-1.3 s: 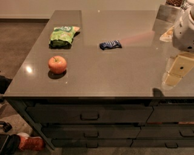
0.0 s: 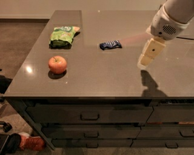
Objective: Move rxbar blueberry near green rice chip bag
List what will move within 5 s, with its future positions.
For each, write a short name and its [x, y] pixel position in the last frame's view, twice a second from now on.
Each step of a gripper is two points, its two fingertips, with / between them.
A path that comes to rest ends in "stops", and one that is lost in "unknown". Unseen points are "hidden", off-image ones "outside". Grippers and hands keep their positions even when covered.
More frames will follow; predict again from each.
blue rxbar blueberry bar: [111, 45] [111, 45] [111, 45] [111, 45] [111, 45] [111, 45] [111, 45] [111, 45] [110, 45] [107, 45] [100, 44]
robot gripper with beige fingers: [141, 67]/[147, 31] [133, 62]/[144, 29] [125, 57]/[140, 28] [118, 52]/[136, 26] [113, 48]/[131, 24] [107, 46]/[126, 24] [105, 47]/[122, 28] [104, 48]/[120, 31] [105, 47]/[115, 36] [106, 45]/[109, 41] [102, 41]/[104, 38]

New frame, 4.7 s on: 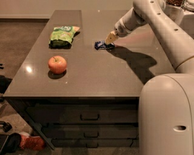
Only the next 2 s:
blue rxbar blueberry bar: [105, 45] [98, 44] [89, 42] [85, 41] [84, 42]
robot gripper with beige fingers: [106, 44]/[108, 41] [100, 39]/[102, 37] [90, 37]/[93, 35] [86, 36]/[88, 34] [85, 37]/[87, 35]

